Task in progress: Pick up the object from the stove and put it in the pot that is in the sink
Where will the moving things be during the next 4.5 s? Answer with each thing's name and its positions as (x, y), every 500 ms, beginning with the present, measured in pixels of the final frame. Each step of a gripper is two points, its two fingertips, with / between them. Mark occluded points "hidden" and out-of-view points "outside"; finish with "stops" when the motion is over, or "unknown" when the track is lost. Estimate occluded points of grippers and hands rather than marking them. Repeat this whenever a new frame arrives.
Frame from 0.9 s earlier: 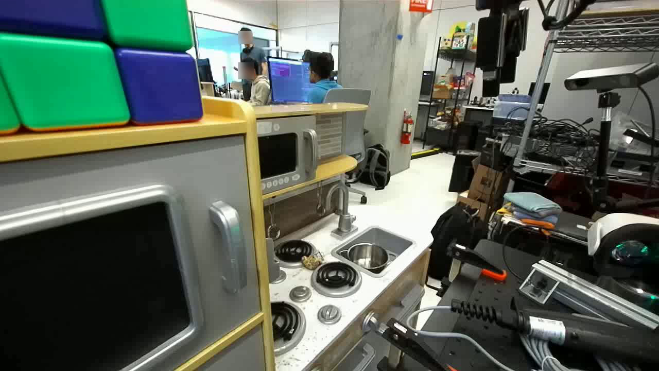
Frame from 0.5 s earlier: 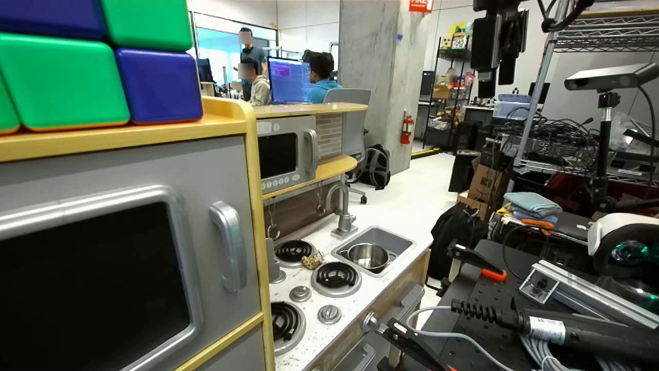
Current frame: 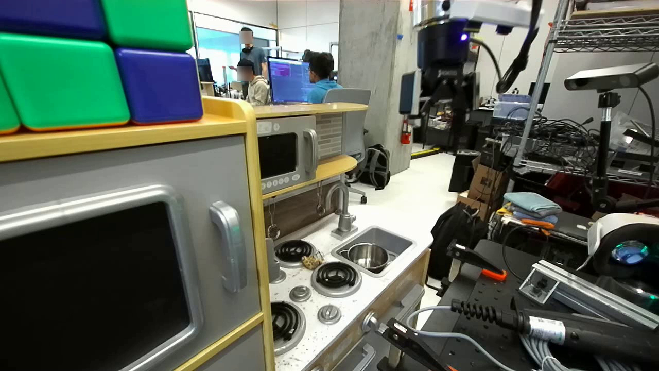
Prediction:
small spotted plush toy: (313, 261) (313, 261) (313, 261) (313, 261) (313, 261) (313, 261) (317, 258) (323, 253) (351, 239) (364, 259)
gripper: (458, 136)/(422, 143) (388, 186)/(348, 188) (366, 203)/(328, 205) (365, 214)/(329, 217) (354, 239)/(323, 241) (339, 254)/(309, 254) (323, 257)/(306, 256) (322, 256)/(317, 256) (361, 238)/(356, 238) (373, 237)/(360, 236)

